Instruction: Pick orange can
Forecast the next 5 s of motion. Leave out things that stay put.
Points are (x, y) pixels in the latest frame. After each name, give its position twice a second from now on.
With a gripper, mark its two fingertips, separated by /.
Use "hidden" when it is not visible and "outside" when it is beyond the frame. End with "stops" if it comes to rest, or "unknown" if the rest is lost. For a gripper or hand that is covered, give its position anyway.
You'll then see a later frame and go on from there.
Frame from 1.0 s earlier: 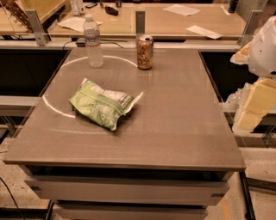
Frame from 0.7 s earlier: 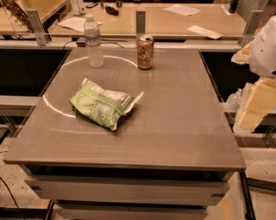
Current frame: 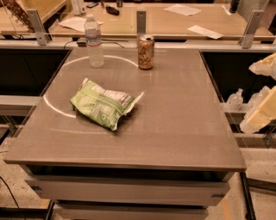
robot gripper: (243, 128)/(250, 68) (244, 129)/(255, 80) (239, 124)/(250, 80) (232, 116)/(240, 75) (225, 105)/(234, 67) (219, 93)/(229, 59) (212, 80)/(225, 51) (197, 74)/(215, 46) (180, 72)/(204, 46) (171, 69)/(197, 45) (163, 66)/(190, 44)

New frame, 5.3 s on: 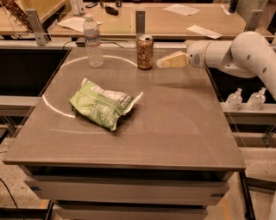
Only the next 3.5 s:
orange can: (145, 52) (145, 52) (145, 52) (145, 52) (145, 52) (144, 52) (140, 53) (141, 43)
robot gripper: (157, 64)/(185, 43) (148, 62)/(176, 42) (137, 62)/(163, 42) (133, 62)/(157, 42) (129, 61)/(151, 43) (126, 59)/(142, 44) (125, 54)/(130, 48) (127, 44)/(132, 39)

